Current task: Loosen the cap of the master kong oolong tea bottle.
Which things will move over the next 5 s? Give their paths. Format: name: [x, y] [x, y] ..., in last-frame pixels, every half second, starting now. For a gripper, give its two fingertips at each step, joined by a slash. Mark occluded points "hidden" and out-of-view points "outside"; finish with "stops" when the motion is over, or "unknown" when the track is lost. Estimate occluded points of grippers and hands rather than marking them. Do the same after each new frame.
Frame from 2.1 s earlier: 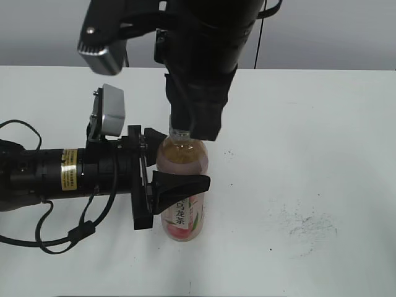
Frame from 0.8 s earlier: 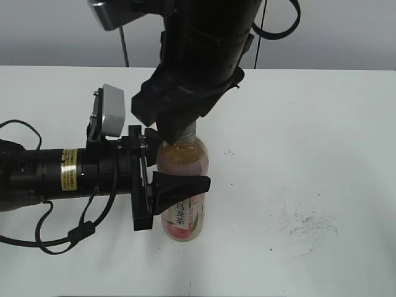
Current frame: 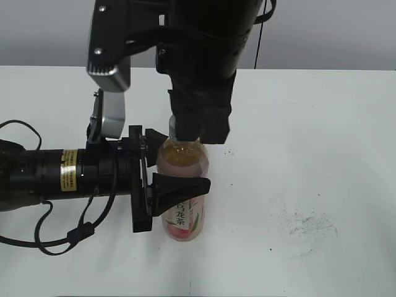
white bottle cap: [183, 123] hidden [183, 117] [187, 107] hidden [303, 207] [292, 210] stops
robot's left gripper: [200, 155]/[207, 178] [200, 155]/[207, 179] [200, 155]/[207, 178] [200, 154]/[207, 178] [199, 154]/[207, 178] [199, 153]/[207, 177] [199, 153]/[207, 176] [198, 150]/[207, 178] [195, 133]/[207, 163] [191, 96]/[205, 130] [174, 55]/[193, 88]
robot's right gripper: [188, 133]/[183, 114] [194, 127]/[172, 119] [192, 118]/[168, 120] [227, 93]/[206, 85] [302, 144]/[300, 132] [301, 208]/[307, 199] [279, 216]/[299, 199] [279, 214]/[298, 199] [281, 215]/[302, 200] [280, 201]/[302, 187] [281, 193]/[304, 180]

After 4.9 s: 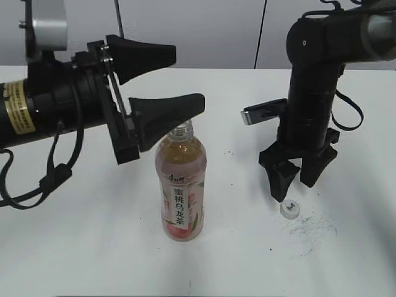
robot's left gripper: [178, 59]/[196, 93] [125, 38]/[153, 68] [20, 94]/[59, 104] outside outside stops
robot's right gripper: [281, 197]/[304, 184] [289, 170]/[313, 156] [304, 128]/[329, 112] [347, 143]/[375, 123] outside outside stops

